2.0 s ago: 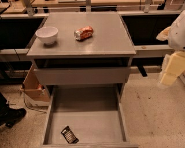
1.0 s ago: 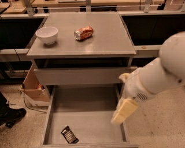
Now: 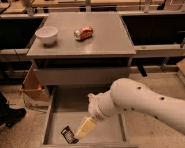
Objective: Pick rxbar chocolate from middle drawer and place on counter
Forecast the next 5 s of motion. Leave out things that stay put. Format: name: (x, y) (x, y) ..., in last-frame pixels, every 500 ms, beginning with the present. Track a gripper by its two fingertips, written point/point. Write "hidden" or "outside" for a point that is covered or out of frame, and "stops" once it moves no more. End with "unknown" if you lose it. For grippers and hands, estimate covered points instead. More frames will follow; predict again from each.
white robot gripper with yellow fingers: (76, 138)/(89, 96) (74, 139)/(88, 97) (72, 138)/(87, 100) (69, 136)/(87, 103) (76, 136)/(96, 108) (72, 133)/(94, 107) (72, 132)/(94, 107) (65, 133)/(87, 109) (62, 135)/(84, 112) (61, 136)/(83, 115) (60, 137)/(82, 118)

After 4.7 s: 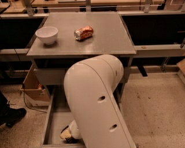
black rxbar chocolate bar: (70, 135) (70, 135) hidden hidden hidden hidden hidden hidden (86, 113) (96, 106) (101, 102)
white robot gripper with yellow fingers: (61, 137)/(82, 116) (60, 138)/(81, 118) (61, 138)/(79, 120) (62, 138)/(77, 122) (66, 136)/(74, 127) (68, 133)/(73, 129) (69, 129)/(74, 126) (75, 121)/(80, 117) (81, 111)/(87, 107) (90, 100)/(97, 97) (95, 94)/(102, 92)

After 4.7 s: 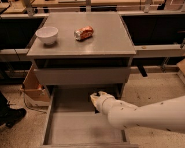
black rxbar chocolate bar: (98, 103) (102, 101) (110, 92) (119, 80) (121, 67) (124, 52) (123, 42) (119, 37) (116, 37) (113, 40) (111, 43)
white robot gripper with yellow fingers: (92, 95)/(100, 93) (96, 93)/(103, 91) (105, 85)/(112, 84) (115, 73)/(122, 72) (117, 59)/(125, 58) (120, 45)/(128, 43) (118, 35)/(126, 33) (115, 30)/(123, 28) (112, 30)/(119, 28) (105, 35)/(122, 30) (99, 41)/(125, 32)

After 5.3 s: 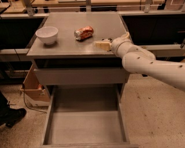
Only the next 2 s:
white robot gripper with yellow fingers: (94, 44)/(127, 33) (98, 44)/(132, 36) (101, 41)/(137, 35) (105, 39)/(142, 34) (114, 37)/(150, 35)

